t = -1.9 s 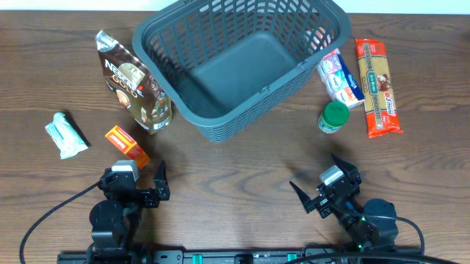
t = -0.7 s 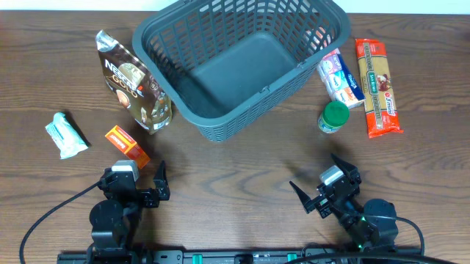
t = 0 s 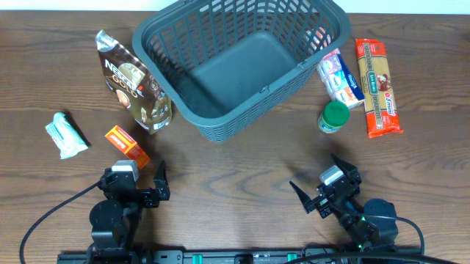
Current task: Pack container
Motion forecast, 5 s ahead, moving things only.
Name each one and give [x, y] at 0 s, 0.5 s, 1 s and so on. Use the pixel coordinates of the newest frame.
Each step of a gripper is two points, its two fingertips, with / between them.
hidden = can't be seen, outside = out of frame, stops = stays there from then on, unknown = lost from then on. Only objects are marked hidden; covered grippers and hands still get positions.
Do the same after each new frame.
grey plastic basket: [241, 65] [241, 65] [241, 65] [241, 65] [241, 65] [241, 65] [250, 66] [260, 68] stops
right gripper: [290, 182]/[331, 154] [280, 188]/[317, 158] [280, 169]/[317, 149] [277, 107]/[314, 87] [289, 23]/[314, 6] [305, 38]/[303, 6] [310, 59]/[305, 22] [295, 73]/[288, 39] [262, 73]/[256, 37] [210, 80]/[203, 45] [181, 79]/[172, 48]

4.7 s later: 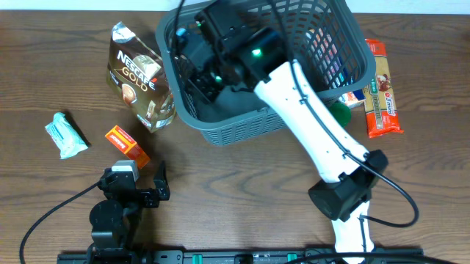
grey plastic basket: [264, 69] [259, 69] [253, 69] [247, 70] [247, 70] [247, 70] [249, 72] [251, 73] [253, 74] [258, 75] [260, 76]
brown Nescafe Gold pouch: [140, 78] [138, 79] [135, 81] [131, 83] [131, 83] [131, 83] [132, 83] [133, 82] [133, 82] stops
right gripper: [188, 87]/[178, 55] [177, 75]/[168, 44] [167, 66]/[159, 36] [203, 67]/[195, 31] [304, 65]/[300, 16] [310, 72]/[308, 33] [312, 78]/[309, 39] [313, 83]/[311, 46] [328, 88]/[328, 52] [363, 90]/[366, 56] [384, 86]/[390, 59]

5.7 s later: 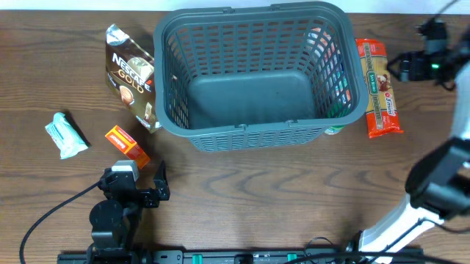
Kleenex tissue multipack: [334, 68] [334, 68] [334, 65] [364, 45] [391, 22] [279, 41] [248, 99] [245, 103] [241, 106] stops
right gripper: [388, 67]/[394, 59] [355, 60]/[353, 33] [334, 75]/[344, 59] [358, 53]/[367, 37] [383, 26]/[400, 18] [281, 54]/[295, 31] [264, 69]/[278, 31] [314, 65]/[327, 36] [364, 62]/[377, 42] [376, 67]/[394, 52] [365, 76]/[390, 63]

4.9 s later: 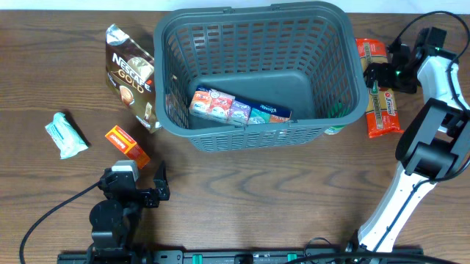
orange spaghetti packet: [378, 88] [378, 88] [379, 82] [393, 59] [407, 37] [404, 11] [308, 34] [255, 43] [251, 80] [250, 89] [250, 89]
right gripper: [365, 76]/[390, 62] [364, 76]/[389, 69] [370, 76]/[387, 71] [385, 53]/[403, 48] [400, 29]/[419, 25] [400, 18]/[416, 10] [292, 27]/[308, 19] [253, 51]/[253, 34] [323, 34]/[319, 13] [373, 57]/[369, 36] [415, 95]/[413, 75]

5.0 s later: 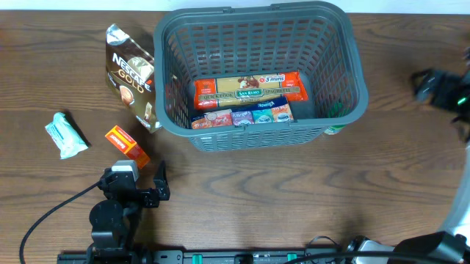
green-lidded jar: [335, 118] [335, 118] [335, 118] [335, 118] [335, 118] [335, 117] [335, 116] hidden [424, 45] [377, 32] [320, 48]
right gripper: [415, 95]/[413, 75] [359, 133]/[359, 112] [331, 132]/[343, 106] [327, 132]/[339, 105] [326, 131]/[337, 105] [327, 130]/[337, 106] [328, 128]/[337, 108] [340, 125]/[346, 103] [380, 77]/[403, 61] [355, 44]/[391, 23] [301, 64]/[329, 37]

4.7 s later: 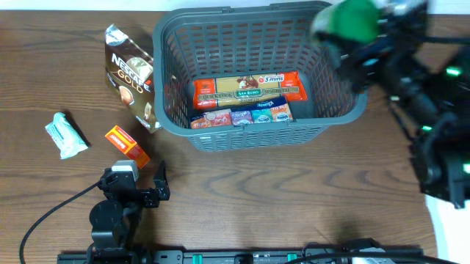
green-lidded jar: [345, 23] [303, 64] [304, 108] stops
left gripper: [107, 169]/[163, 161] [107, 169]/[163, 161] [107, 169]/[163, 161] [107, 169]/[163, 161] [107, 169]/[163, 161] [107, 169]/[163, 161] [107, 169]/[163, 161] [107, 169]/[163, 161] [110, 166]/[169, 158] [91, 126]/[150, 120] [67, 77]/[125, 72]
right gripper: [323, 43]/[360, 16] [286, 78]/[308, 51] [292, 92]/[308, 62] [303, 67]/[334, 33] [342, 110]/[392, 83] [356, 177]/[416, 157] [347, 191]/[403, 166] stops

